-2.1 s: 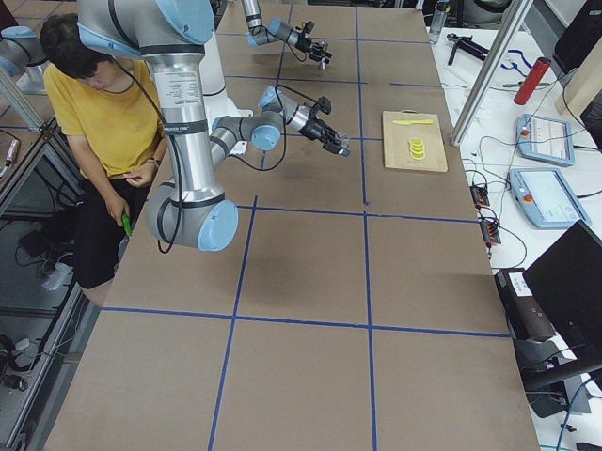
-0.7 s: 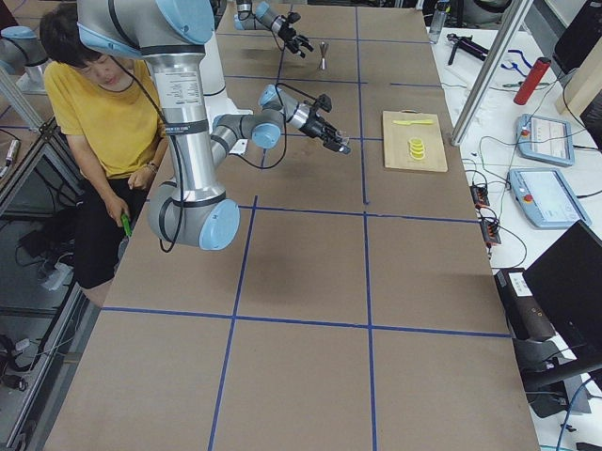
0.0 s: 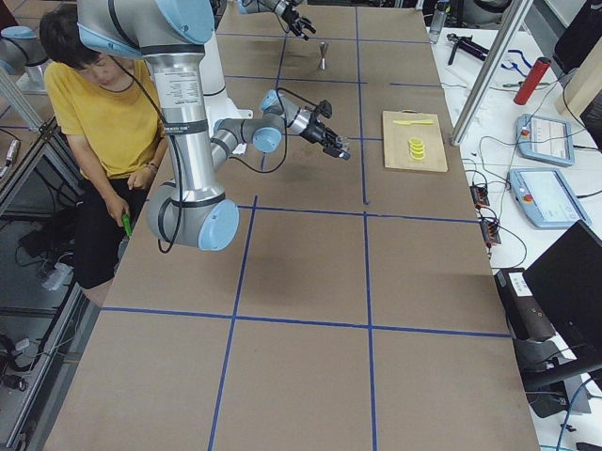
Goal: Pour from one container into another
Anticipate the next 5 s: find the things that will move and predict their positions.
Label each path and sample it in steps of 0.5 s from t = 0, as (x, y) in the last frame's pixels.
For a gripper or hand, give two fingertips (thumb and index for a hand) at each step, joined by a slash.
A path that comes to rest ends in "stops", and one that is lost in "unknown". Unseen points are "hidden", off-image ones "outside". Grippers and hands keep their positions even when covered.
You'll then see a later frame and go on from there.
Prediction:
small clear glass cup: (343, 147) (340, 154) (334, 166) (327, 180) (320, 194) (318, 198) stops
hand on the left: (129, 215)/(123, 225) (131, 214)/(125, 225) (128, 213)/(123, 223) (123, 212)/(119, 221) (117, 212)/(115, 219) (117, 213)/(114, 221) (118, 214)/(114, 223) (119, 215)/(114, 225) (119, 214)/(114, 225) outside outside
robot's left gripper: (315, 37)/(308, 43) (337, 30)/(332, 37) (377, 16)/(374, 27) (393, 5)/(391, 15) (395, 3)/(393, 12) stops
robot's right gripper: (348, 151)/(349, 158) (347, 157)/(347, 164) (342, 167)/(341, 175) (332, 183)/(331, 192) (328, 195)/(327, 204) (326, 200)/(325, 210) (325, 200)/(324, 210) (324, 201)/(324, 210) (321, 193)/(320, 211) (313, 188)/(312, 207) (301, 183)/(302, 202)

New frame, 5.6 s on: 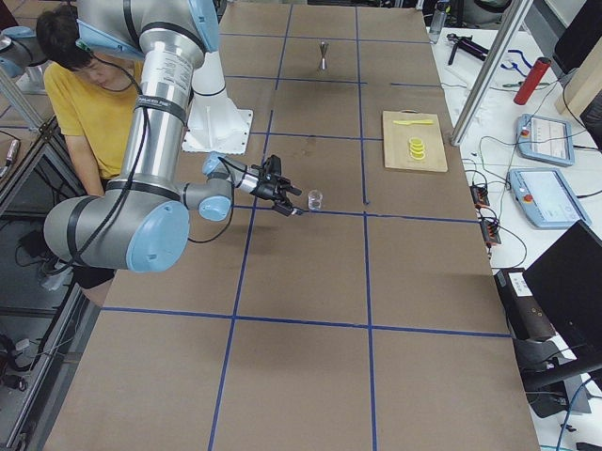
robot's left gripper: (394, 2)/(390, 12) (391, 3)/(386, 14) (382, 4)/(377, 13) outside/(364, 4) outside outside/(354, 0) outside/(347, 0) outside stops
robot's right gripper: (303, 197)/(305, 214) (330, 210)/(335, 227) (365, 239)/(374, 260) (383, 256)/(394, 282) (387, 265)/(399, 294) (377, 277)/(385, 308) (370, 281)/(376, 311) (367, 277)/(374, 306) (365, 273)/(371, 303) (354, 284)/(358, 315) (347, 279)/(351, 309)

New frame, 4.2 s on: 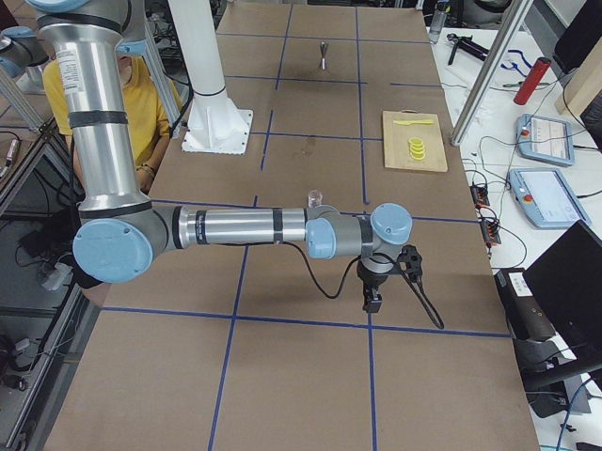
hand on the right: (130, 183)/(134, 191) (126, 183)/(129, 191) (122, 180)/(125, 188) (123, 113)/(127, 109) (127, 69)/(129, 58) (132, 69)/(133, 57) (135, 70)/(136, 58) (138, 71)/(138, 59) (139, 88)/(138, 78) (137, 125)/(137, 122) (134, 161)/(135, 165)
robot's right gripper: (361, 278)/(366, 309) (352, 282)/(356, 313) (345, 279)/(349, 309) (345, 280)/(350, 311) (346, 280)/(351, 311) (346, 281)/(351, 311) stops

